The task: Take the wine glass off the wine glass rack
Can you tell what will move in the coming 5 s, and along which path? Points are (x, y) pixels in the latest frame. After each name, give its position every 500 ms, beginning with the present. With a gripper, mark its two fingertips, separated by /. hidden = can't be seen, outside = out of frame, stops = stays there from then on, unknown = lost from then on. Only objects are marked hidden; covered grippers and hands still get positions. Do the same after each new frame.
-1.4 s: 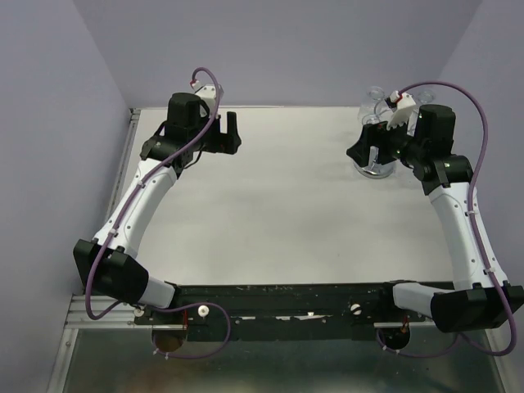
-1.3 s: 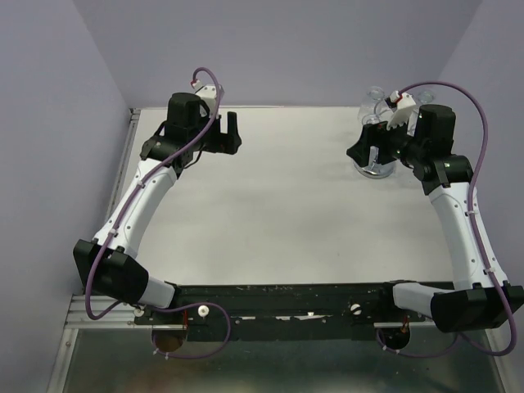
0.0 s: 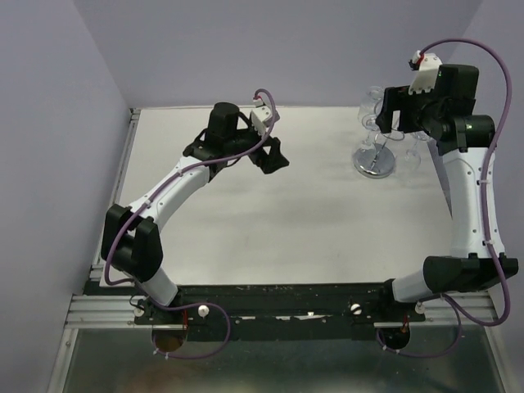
robot's left gripper: (275, 144)/(289, 163) (305, 132)/(313, 149) (317, 134)/(325, 149) (337, 134)/(345, 144) (354, 134)/(361, 143) (360, 134)/(367, 143) (365, 138)/(371, 146) (369, 134)/(373, 141) (370, 136)/(371, 137) (374, 129)/(374, 129) (371, 134)/(371, 134)
robot's right gripper: (377, 120)/(406, 116) (410, 102)/(450, 95) (418, 110)/(460, 107) (414, 121)/(454, 119) (407, 129)/(445, 127) (405, 131)/(443, 129) (404, 136)/(441, 134) stops

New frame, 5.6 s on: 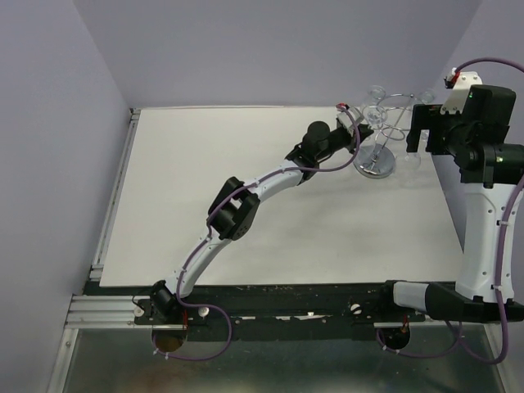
clear wine glass: (366, 140) (360, 141) (325, 152) (267, 164) (257, 177) (256, 196) (253, 207) (250, 207) (248, 207) (237, 195) (236, 137)
robot's left gripper: (371, 129)/(371, 129) (368, 131)/(368, 131) (332, 147)/(332, 147) (275, 155)/(275, 155) (262, 163)/(262, 163) (263, 184)/(263, 184) (258, 195)/(258, 195) (255, 196)/(255, 196) (254, 196)/(254, 196) (223, 194)/(223, 168) (197, 207)/(195, 182)
robot's right gripper: (411, 137)/(448, 136) (415, 139)/(453, 139) (406, 135)/(443, 132) (369, 133)/(395, 119) (305, 179)/(317, 147) (283, 229)/(277, 202) (262, 227)/(256, 200) (252, 226)/(244, 199) (247, 225)/(239, 202) (234, 205)/(231, 176) (227, 145)/(237, 122)

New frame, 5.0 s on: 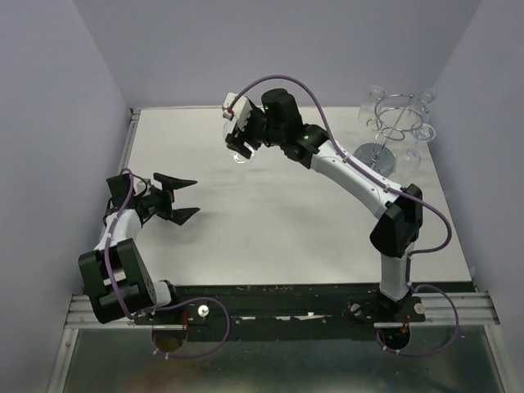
robot's left gripper: (199, 206)/(196, 181) (181, 212)/(175, 187) (174, 216)/(166, 190) (172, 218)/(165, 193) (172, 218)/(165, 193) (178, 192)/(183, 169) (188, 186)/(207, 176) (199, 170)/(220, 168) (203, 143)/(226, 147) (209, 106)/(233, 115) (227, 108)/(249, 120)
robot's right gripper: (227, 146)/(237, 122) (219, 133)/(232, 116) (227, 127)/(241, 112) (227, 131)/(242, 116) (226, 128)/(243, 110) (262, 85)/(288, 64) (408, 124)/(446, 122) (433, 157)/(465, 162) (420, 158)/(448, 154) (452, 106)/(475, 103) (429, 146)/(454, 139)

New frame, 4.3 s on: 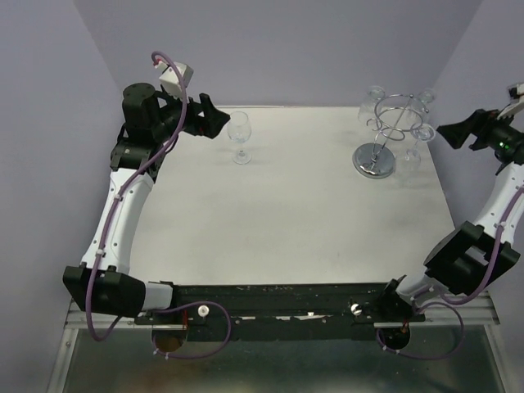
robot's left gripper: (205, 106)/(229, 115) (220, 106)/(243, 117) (234, 104)/(256, 114) (236, 88)/(259, 103) (236, 91)/(259, 107) (236, 91)/(259, 109) (237, 92)/(260, 110) (239, 94)/(262, 111) (236, 102)/(259, 119) (235, 103)/(258, 120) (242, 106)/(265, 127)
robot's right gripper: (439, 127)/(461, 123) (439, 128)/(463, 124) (418, 168)/(433, 160) (422, 157)/(436, 149) (412, 147)/(424, 138) (408, 147)/(417, 139) (411, 143)/(416, 139) (413, 141)/(415, 140) (415, 140)/(416, 139) (423, 142)/(425, 141) (434, 142)/(436, 141)

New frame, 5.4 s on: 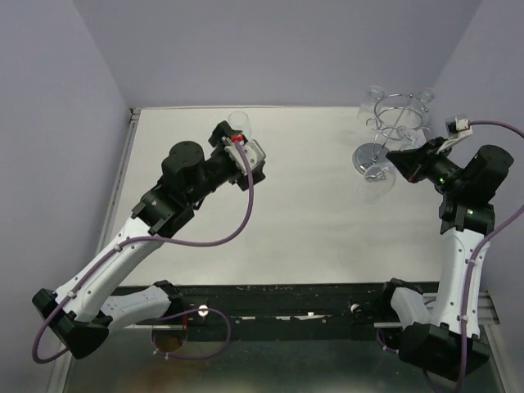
clear wine glass: (385, 168) (368, 185) (352, 201) (343, 220) (343, 224) (342, 228) (341, 232) (336, 233) (324, 227) (305, 211) (263, 193)
robot's left gripper: (243, 130)/(264, 160) (264, 173)/(273, 206) (301, 192)/(300, 220) (317, 218)/(311, 241) (330, 225)/(321, 248) (340, 226)/(330, 248) (340, 231)/(331, 251) (340, 232)/(330, 252) (334, 230)/(326, 252) (316, 207)/(314, 233) (268, 180)/(279, 202)
robot's right gripper: (391, 153)/(392, 152) (371, 169)/(372, 170) (361, 181)/(361, 182) (350, 209)/(350, 211) (347, 215)/(347, 217) (345, 219)/(345, 221) (345, 223)/(345, 225) (345, 214)/(346, 241) (346, 211)/(348, 238) (350, 204)/(354, 228) (354, 199)/(361, 221)

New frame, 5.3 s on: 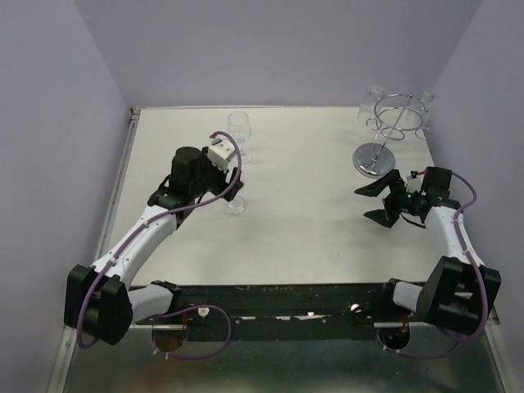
clear wine glass: (232, 185) (207, 158) (209, 133) (216, 138) (215, 137) (213, 136) (212, 136) (212, 136) (212, 136) (212, 136) hidden
robot's left gripper: (226, 170)/(244, 184) (195, 143)/(216, 149) (193, 117)/(213, 120) (203, 122)/(223, 127) (204, 122)/(224, 128) (200, 122)/(222, 128) (192, 110)/(217, 115) (203, 94)/(232, 108) (245, 142)/(260, 173) (251, 145)/(260, 174) (253, 141)/(261, 172)
robot's right gripper: (357, 191)/(365, 213) (358, 190)/(368, 212) (361, 193)/(371, 214) (361, 198)/(371, 219) (361, 199)/(371, 220) (361, 199)/(371, 220) (362, 198)/(372, 218) (394, 157)/(420, 163) (426, 123)/(454, 130) (419, 117)/(443, 127) (406, 123)/(429, 128)

